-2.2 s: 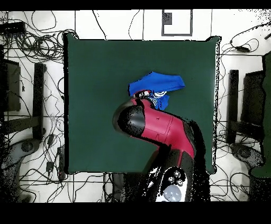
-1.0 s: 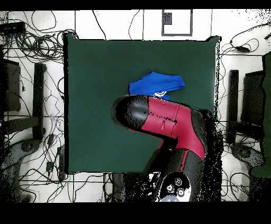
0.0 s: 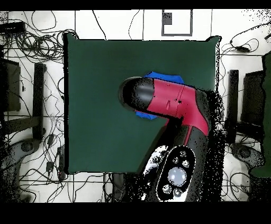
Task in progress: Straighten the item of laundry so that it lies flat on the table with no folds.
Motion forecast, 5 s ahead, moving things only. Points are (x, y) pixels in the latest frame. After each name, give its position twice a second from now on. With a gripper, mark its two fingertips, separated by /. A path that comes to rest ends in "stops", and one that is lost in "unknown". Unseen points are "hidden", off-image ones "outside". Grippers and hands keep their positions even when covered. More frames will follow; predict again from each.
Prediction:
gripper: (165, 99)/(165, 99) (165, 103)/(165, 103) (162, 104)/(162, 104) (157, 102)/(157, 102) (153, 96)/(153, 96) (149, 93)/(149, 93) (146, 92)/(146, 92) (140, 88)/(140, 88) (136, 85)/(136, 85) stops

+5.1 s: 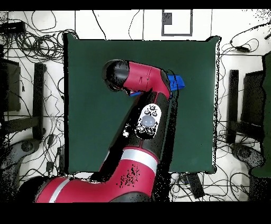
gripper: (136, 84)/(136, 84) (136, 88)/(136, 88) (136, 88)/(136, 88) (136, 88)/(136, 88) (137, 88)/(137, 88) (137, 91)/(137, 91) (137, 94)/(137, 94) (137, 96)/(137, 96) (137, 96)/(137, 96) (136, 91)/(136, 91) (136, 86)/(136, 86)

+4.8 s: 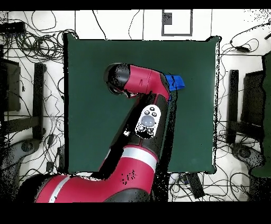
gripper: (136, 88)/(136, 88) (136, 85)/(136, 85) (136, 85)/(136, 85) (137, 86)/(137, 86) (137, 85)/(137, 85) (136, 80)/(136, 80) (136, 78)/(136, 78) (136, 80)/(136, 80) stops

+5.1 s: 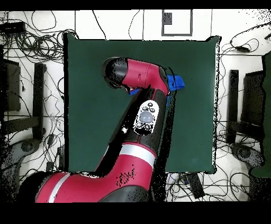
gripper: (136, 81)/(136, 81) (138, 80)/(138, 80) (138, 83)/(138, 83) (138, 87)/(138, 87) (139, 89)/(139, 89) (139, 89)/(139, 89) (139, 88)/(139, 88) (140, 88)/(140, 88) (140, 87)/(140, 87) (141, 86)/(141, 86) (143, 87)/(143, 87)

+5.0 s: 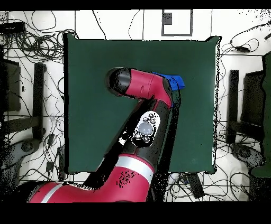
gripper: (143, 87)/(143, 87) (145, 88)/(145, 88) (146, 83)/(146, 83) (150, 71)/(150, 71) (149, 69)/(149, 69) (146, 73)/(146, 73) (142, 77)/(142, 77) (143, 78)/(143, 78) (145, 80)/(145, 80) (143, 79)/(143, 79) (146, 79)/(146, 79)

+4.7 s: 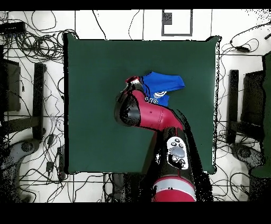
gripper: (143, 79)/(143, 79) (147, 80)/(147, 80) (147, 84)/(147, 84) (146, 85)/(146, 85) (146, 85)/(146, 85) (144, 86)/(144, 86) (143, 88)/(143, 88) (144, 87)/(144, 87) (143, 82)/(143, 82) (142, 81)/(142, 81) (141, 85)/(141, 85)

